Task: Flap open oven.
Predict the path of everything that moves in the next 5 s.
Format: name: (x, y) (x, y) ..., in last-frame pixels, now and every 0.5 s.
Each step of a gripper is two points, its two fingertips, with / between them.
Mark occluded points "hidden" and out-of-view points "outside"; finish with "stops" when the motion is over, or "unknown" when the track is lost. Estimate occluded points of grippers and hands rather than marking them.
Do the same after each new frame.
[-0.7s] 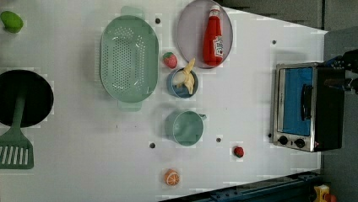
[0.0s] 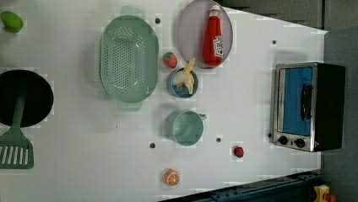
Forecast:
blue oven door with black handle: (296, 102) (296, 102) (296, 102) (296, 102) (296, 102) (296, 102) (296, 102) (293, 101) (289, 101) (282, 101) (271, 100)
robot gripper: outside (325, 132)/(323, 128) (324, 123)/(323, 119) (323, 110)/(323, 107) (317, 108)/(317, 105) (312, 107)/(312, 104) (309, 104)/(309, 101) (301, 103)/(301, 99) (291, 102)/(291, 98) (277, 102)/(277, 99) (260, 104)/(260, 101)

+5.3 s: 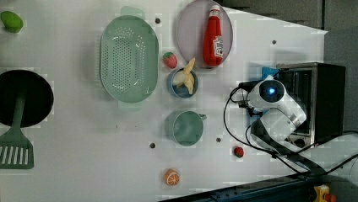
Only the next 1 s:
robot gripper: (254, 105)/(254, 102) (257, 96)/(258, 90) (261, 85)/(263, 76)

